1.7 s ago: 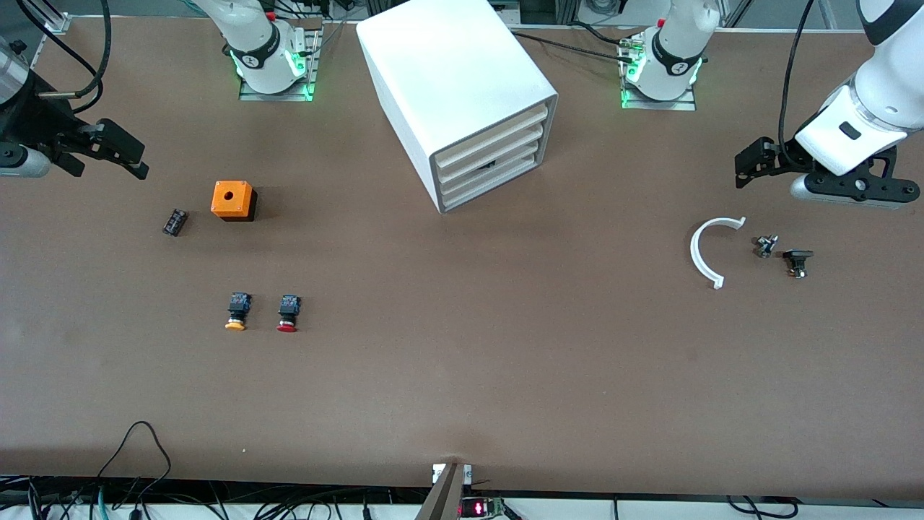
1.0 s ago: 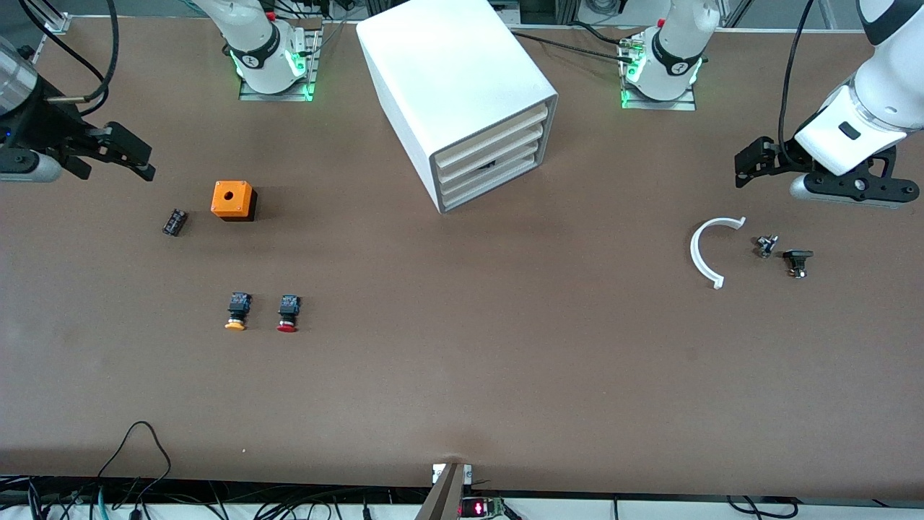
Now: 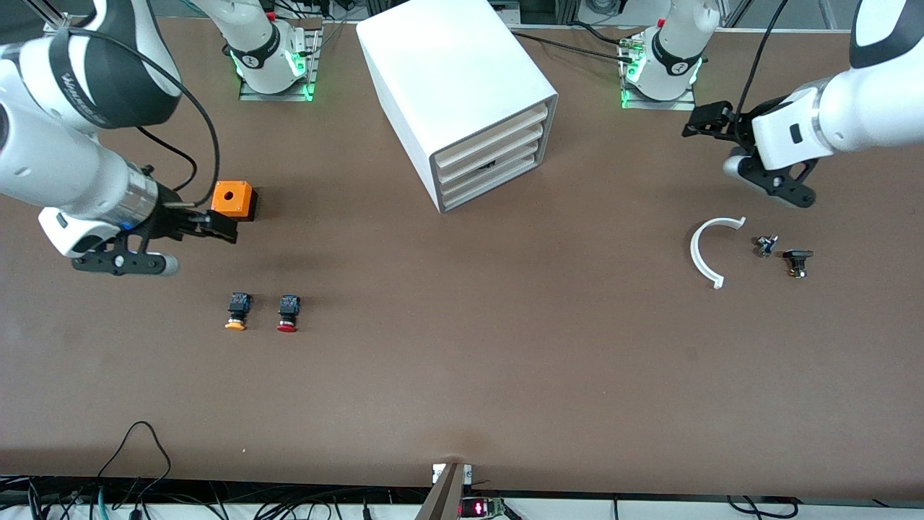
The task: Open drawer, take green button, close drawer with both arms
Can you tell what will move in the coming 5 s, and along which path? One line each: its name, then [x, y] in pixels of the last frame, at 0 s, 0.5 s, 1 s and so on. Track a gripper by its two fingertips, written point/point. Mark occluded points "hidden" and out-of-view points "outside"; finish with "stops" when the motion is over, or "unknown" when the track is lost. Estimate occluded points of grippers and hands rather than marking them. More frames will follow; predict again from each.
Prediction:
white bottom drawer: [472, 146] [472, 146] [472, 146] [472, 146] [472, 146] [472, 146] [472, 146] [474, 149] [487, 171] [498, 190] [505, 201]
green push button: [482, 165] [482, 165] [482, 165] [482, 165] [482, 165] [482, 165] [482, 165] [483, 169] [495, 195] [505, 217] [510, 229]
robot's left gripper: [686, 132]/[728, 154] [618, 149]/[638, 176] [563, 164]/[571, 189] [536, 167]/[539, 186] [517, 165]/[517, 177] [509, 154]/[509, 163] [506, 152]/[506, 159] [507, 159]/[507, 161] [522, 188]/[523, 190] [538, 213]/[538, 215] [544, 222]/[546, 231]
robot's right gripper: [183, 236]/[233, 239] [221, 245]/[269, 255] [264, 241]/[310, 257] [306, 238]/[348, 260] [344, 235]/[383, 263] [380, 236]/[414, 268] [401, 234]/[431, 269] [434, 227]/[462, 262] [455, 219]/[482, 254] [485, 211]/[509, 244] [502, 206]/[525, 237]

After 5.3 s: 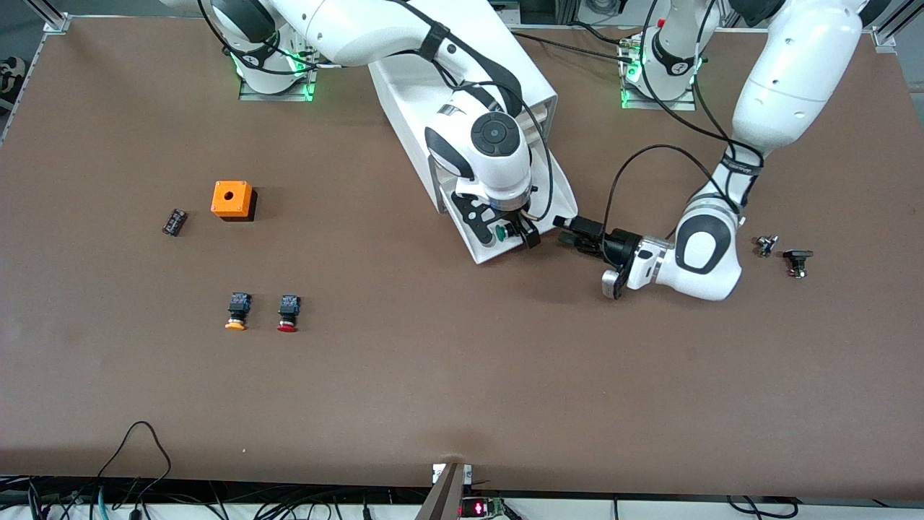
white bottom drawer: [505, 201] [505, 201] [505, 201] [505, 201] [505, 201] [505, 201] [505, 201] [504, 198] [497, 186] [482, 161] [474, 148]
green push button: [510, 230] [510, 230] [513, 234] [510, 239] [456, 257] [375, 297] [336, 313] [329, 321] [330, 318] stops
robot's left gripper: [553, 221]/[557, 235] [591, 210]/[610, 223] [631, 206]/[669, 218] [667, 221]/[715, 234] [665, 250]/[714, 255] [591, 269]/[631, 257] [537, 266]/[570, 250] [525, 258]/[557, 242] [509, 241]/[541, 226] [491, 213]/[524, 200] [480, 194]/[513, 183]
robot's right gripper: [505, 211]/[527, 242] [510, 214]/[530, 242] [516, 224]/[526, 237] [512, 226]/[524, 239] [446, 248]/[464, 257] [363, 282]/[383, 284] [329, 303]/[347, 303] [319, 314]/[336, 314] [322, 311]/[339, 310] [309, 312]/[345, 312] [264, 316]/[305, 317]

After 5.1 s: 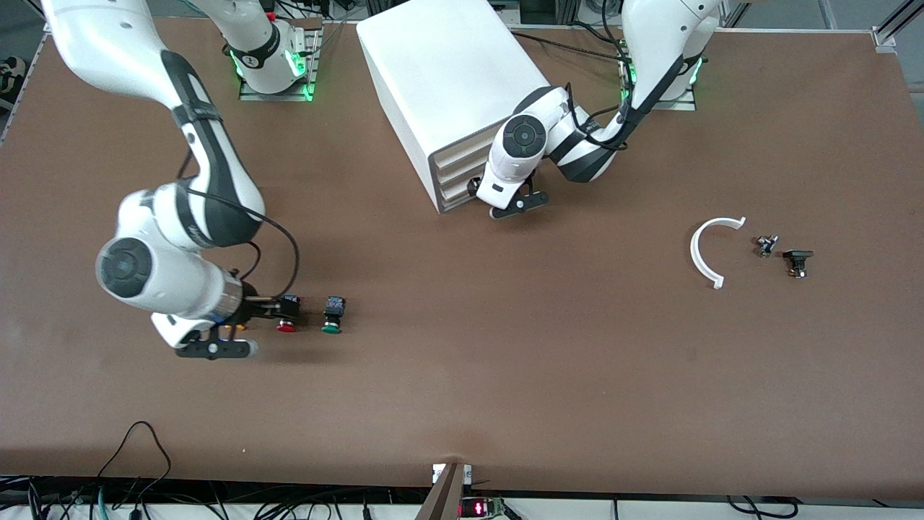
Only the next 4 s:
robot's left gripper: [479, 191]/[513, 180] [478, 187]/[512, 176] [478, 191]/[512, 180] [518, 207]/[560, 201] [598, 213]/[647, 217] [701, 210]/[757, 220] [739, 206]/[797, 212] [737, 187]/[795, 194] [738, 184]/[797, 192]
robot's right gripper: [248, 315]/[291, 315] [180, 285]/[228, 286] [119, 229]/[173, 231] [90, 171]/[146, 175] [89, 164]/[146, 167] [87, 171]/[144, 173] [72, 174]/[132, 177] stops

